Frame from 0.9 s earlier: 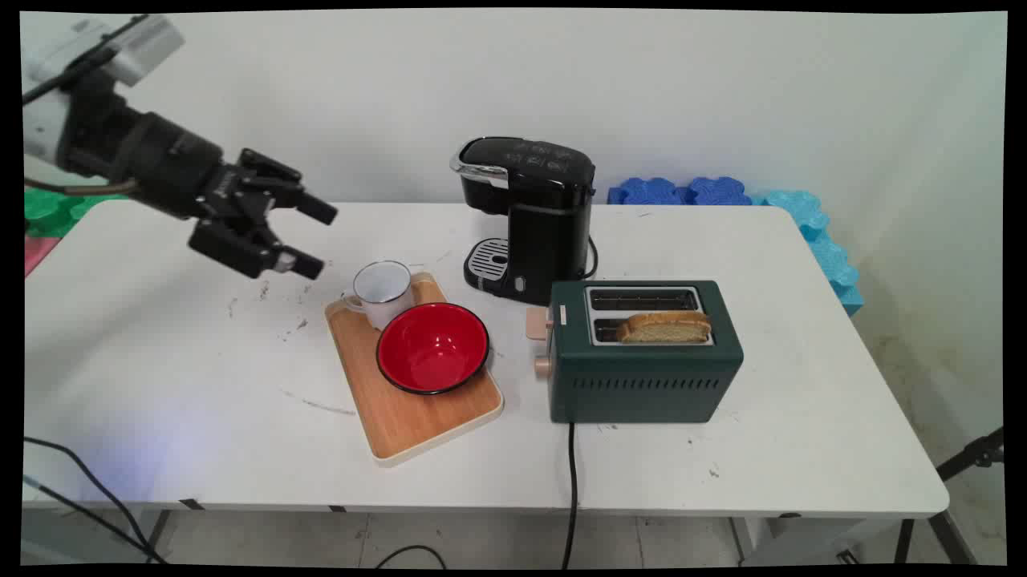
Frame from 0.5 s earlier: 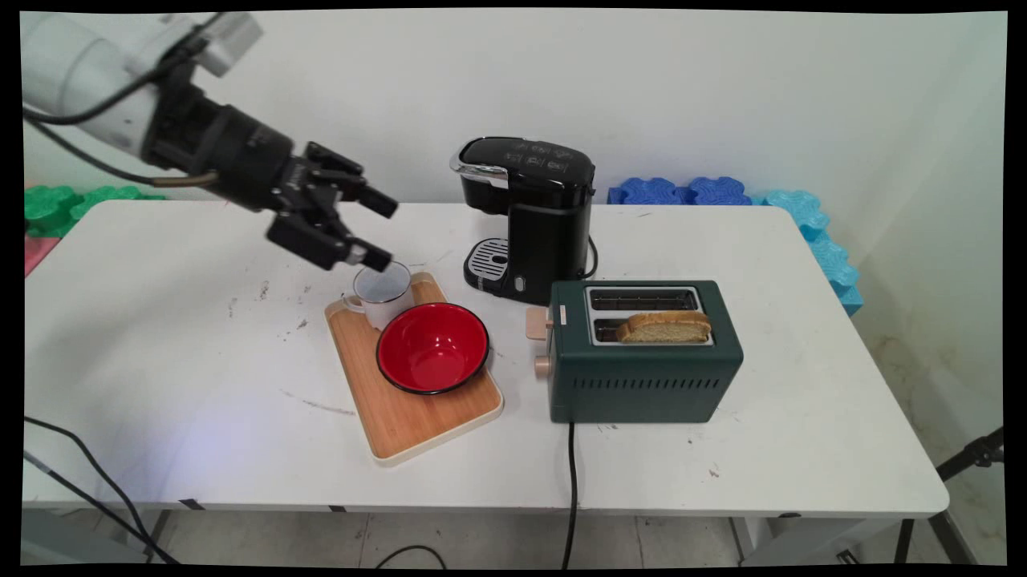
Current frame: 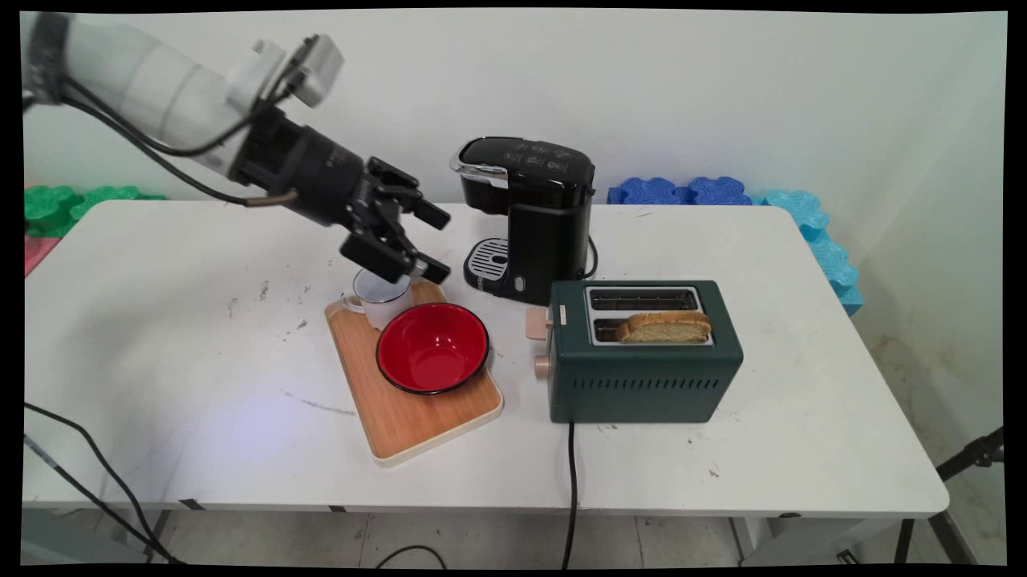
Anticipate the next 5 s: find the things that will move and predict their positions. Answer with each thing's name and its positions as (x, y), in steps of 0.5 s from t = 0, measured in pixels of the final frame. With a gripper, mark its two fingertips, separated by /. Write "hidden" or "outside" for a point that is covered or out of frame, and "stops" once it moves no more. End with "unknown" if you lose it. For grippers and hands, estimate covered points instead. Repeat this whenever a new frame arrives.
copper toaster lever: (538, 322) (538, 322) (538, 322) (538, 322) (538, 322) (538, 322) (538, 325) (537, 331) (536, 337) stops
black robot gripper: (446, 223)/(446, 276) (484, 253)/(482, 292) (501, 293)/(499, 300) (516, 306)/(513, 313) (526, 311)/(523, 319) (533, 318)/(530, 324) (538, 322)/(534, 329) (539, 327)/(535, 334) (540, 331)/(537, 339) stops

